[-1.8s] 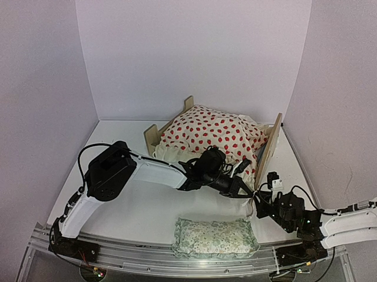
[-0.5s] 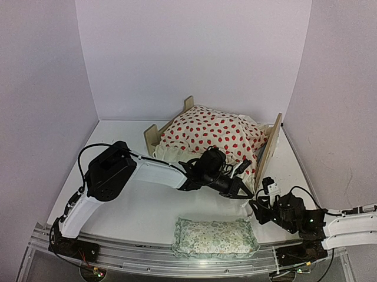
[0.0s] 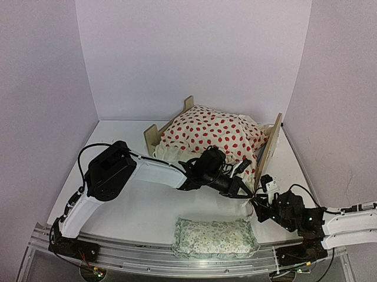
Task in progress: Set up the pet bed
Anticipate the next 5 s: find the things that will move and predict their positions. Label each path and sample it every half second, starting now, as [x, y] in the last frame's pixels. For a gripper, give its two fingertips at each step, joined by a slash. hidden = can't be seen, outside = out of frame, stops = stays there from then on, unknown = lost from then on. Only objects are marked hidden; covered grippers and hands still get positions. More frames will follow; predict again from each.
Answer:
robot's left gripper: [251, 196]/[251, 196] [251, 196]/[251, 196] [249, 197]/[252, 197] [230, 195]/[239, 202] [244, 203]/[251, 214] [247, 207]/[254, 217] [251, 209]/[255, 215] [249, 211]/[250, 212] [241, 210]/[246, 216] [241, 212]/[241, 212] [237, 211]/[237, 211]
robot's right gripper: [251, 198]/[257, 196] [252, 197]/[256, 194] [255, 195]/[255, 195] [254, 194]/[255, 194] [260, 195]/[261, 195] [262, 199]/[262, 199] [264, 200]/[264, 200] stops

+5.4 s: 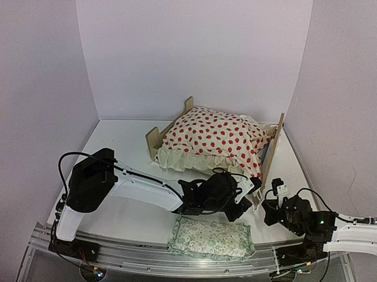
robot's left gripper: [249, 205]/[249, 205] [251, 188]/[251, 188] [255, 193]/[255, 193] [255, 194]/[255, 194] [257, 197]/[257, 197] stops
robot's right gripper: [263, 202]/[263, 201] [260, 203]/[260, 203] [259, 203]/[259, 203] [258, 203]/[258, 203] [254, 204]/[255, 203] [249, 209]/[257, 203] [262, 202]/[268, 198] [264, 195]/[269, 192] [262, 193]/[269, 189] [268, 196]/[278, 193] [262, 199]/[271, 196]

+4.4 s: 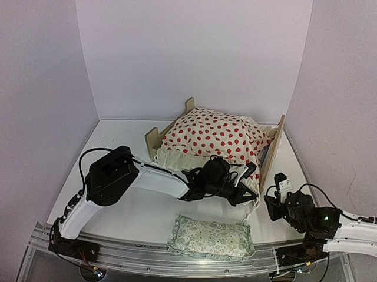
robot's left gripper: [254, 197]/[254, 197] [254, 197]/[254, 197] [254, 197]/[254, 197] [254, 197]/[254, 197] [254, 197]/[254, 197] [255, 198]/[255, 198] [255, 198]/[255, 198] [254, 197]/[254, 197] [254, 195]/[254, 195] [251, 193]/[256, 197] [243, 197]/[252, 207]
robot's right gripper: [265, 197]/[275, 193] [265, 199]/[275, 195] [258, 202]/[266, 198] [256, 203]/[264, 200] [255, 204]/[262, 200] [253, 202]/[260, 199] [250, 203]/[257, 199] [252, 201]/[257, 198] [254, 199]/[255, 199] [257, 196]/[257, 196] [257, 194]/[258, 194]

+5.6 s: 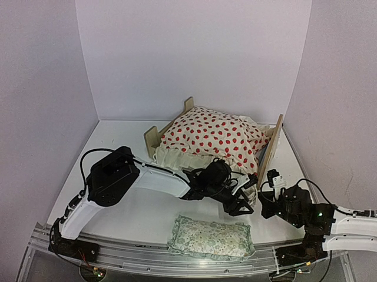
green floral pillow: [211, 238] [211, 238] [211, 238] [211, 238] [211, 238] [211, 238] [211, 238] [211, 213] [210, 172] [211, 131] [234, 112]
robot's left gripper: [248, 202]/[252, 213] [250, 208]/[250, 209] [241, 209]/[241, 209] [240, 204]/[240, 204] [226, 193]/[238, 206] [207, 180]/[222, 197] [194, 183]/[209, 201] [193, 181]/[209, 198] [176, 165]/[194, 181] [164, 168]/[182, 184] [166, 174]/[183, 190]
robot's right gripper: [259, 194]/[259, 194] [260, 194]/[260, 194] [267, 194]/[268, 194] [270, 171]/[270, 171] [256, 182]/[276, 173] [254, 220]/[275, 223] [241, 228]/[257, 238] [232, 235]/[236, 238] [220, 176]/[220, 176] [226, 110]/[227, 110] [242, 83]/[242, 83]

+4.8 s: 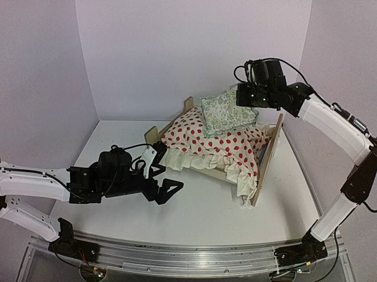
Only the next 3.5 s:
green floral pillow: [228, 112] [241, 111] [239, 135] [235, 144] [239, 143] [244, 143] stops
robot's left gripper: [165, 170]/[182, 186] [170, 170]/[186, 187] [178, 176]/[193, 193] [190, 179]/[206, 195] [209, 160]/[224, 171] [226, 165]/[236, 172] [244, 171]/[256, 183] [222, 155]/[241, 170]
robot's right gripper: [239, 95]/[240, 95] [251, 88]/[252, 88] [245, 115]/[245, 114] [236, 130]/[248, 117] [250, 91]/[272, 88] [264, 97]/[285, 101] [264, 104]/[284, 109] [260, 105]/[278, 113]

